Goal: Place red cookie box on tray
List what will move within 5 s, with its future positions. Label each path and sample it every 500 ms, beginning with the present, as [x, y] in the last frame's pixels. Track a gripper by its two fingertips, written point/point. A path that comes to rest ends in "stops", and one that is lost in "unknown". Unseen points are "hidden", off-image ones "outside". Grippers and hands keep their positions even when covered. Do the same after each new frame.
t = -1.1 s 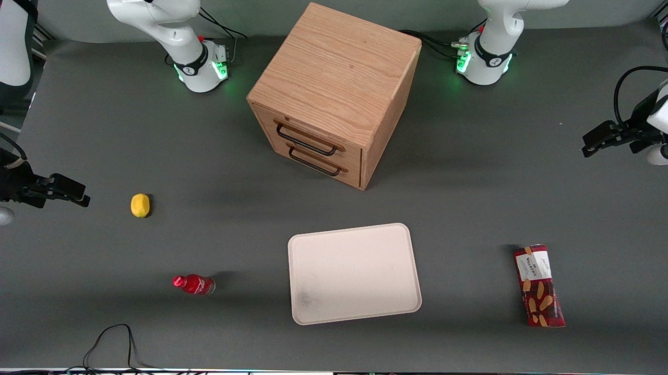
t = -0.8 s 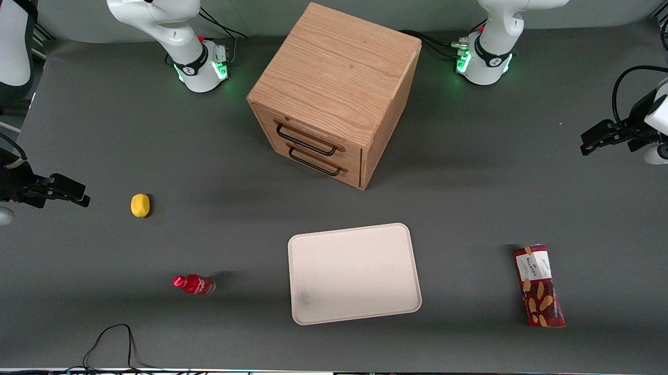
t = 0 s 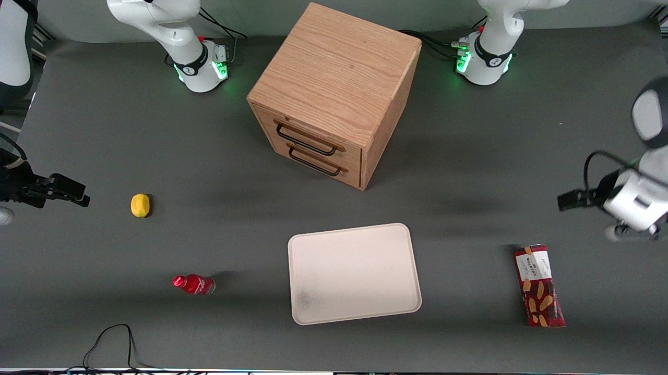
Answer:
red cookie box: [539, 285] [539, 285] [539, 285] [540, 284] [542, 282] [515, 278] [433, 272] [415, 272] [406, 272] stops
gripper: [560, 211]/[600, 209] [551, 266]/[588, 268] [532, 288]/[565, 289] [531, 292]/[542, 292] [539, 288]/[542, 288] [509, 284]/[512, 283] [430, 280]/[433, 279] [399, 278]/[402, 278] [403, 278]/[407, 278] [395, 285]/[420, 281] [471, 254]/[506, 243]

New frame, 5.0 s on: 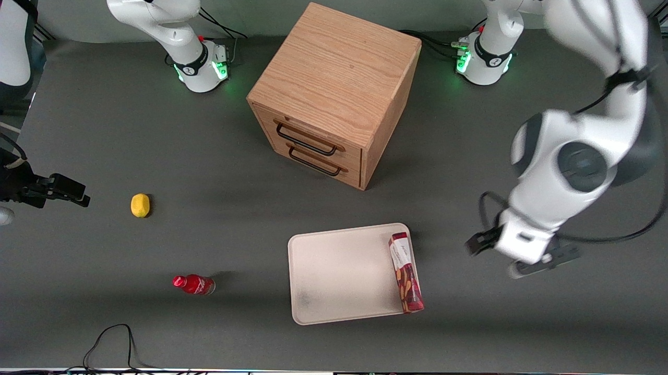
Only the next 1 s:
gripper: [474, 252]/[508, 241] [586, 174]/[630, 165] [593, 156]/[638, 152]

